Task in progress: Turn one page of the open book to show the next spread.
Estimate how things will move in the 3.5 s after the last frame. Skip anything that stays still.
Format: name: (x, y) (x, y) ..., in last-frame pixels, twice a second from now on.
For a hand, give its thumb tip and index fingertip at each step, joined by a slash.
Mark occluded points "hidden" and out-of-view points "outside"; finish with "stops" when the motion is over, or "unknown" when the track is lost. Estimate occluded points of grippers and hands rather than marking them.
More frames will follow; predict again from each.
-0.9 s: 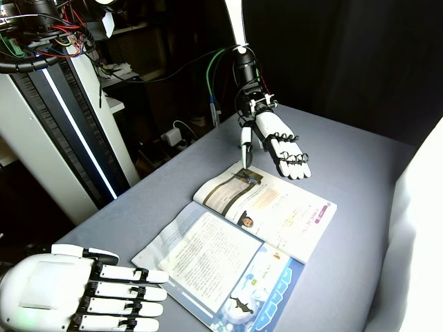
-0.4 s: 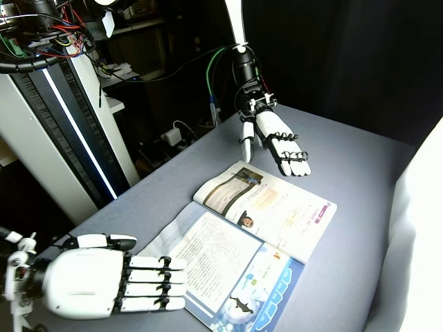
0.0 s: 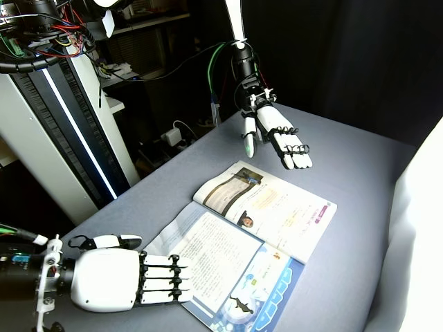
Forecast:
printed book page: (218, 268) (230, 257) (249, 227) (262, 207) (261, 205) (258, 207) (265, 205) (262, 212)
left white robot hand: (141, 241)/(191, 262) (154, 232)/(206, 250) (180, 199)/(230, 205) (195, 159)/(244, 152) (186, 120)/(230, 100) (165, 108)/(201, 84) (151, 151)/(198, 144) (135, 202)/(191, 216)
right white robot hand: (251, 156)/(291, 167) (248, 156)/(287, 167) (248, 156)/(286, 170) (248, 157)/(282, 172) (250, 156)/(280, 172) (248, 159)/(282, 173) (246, 152)/(284, 165) (249, 138)/(296, 140)

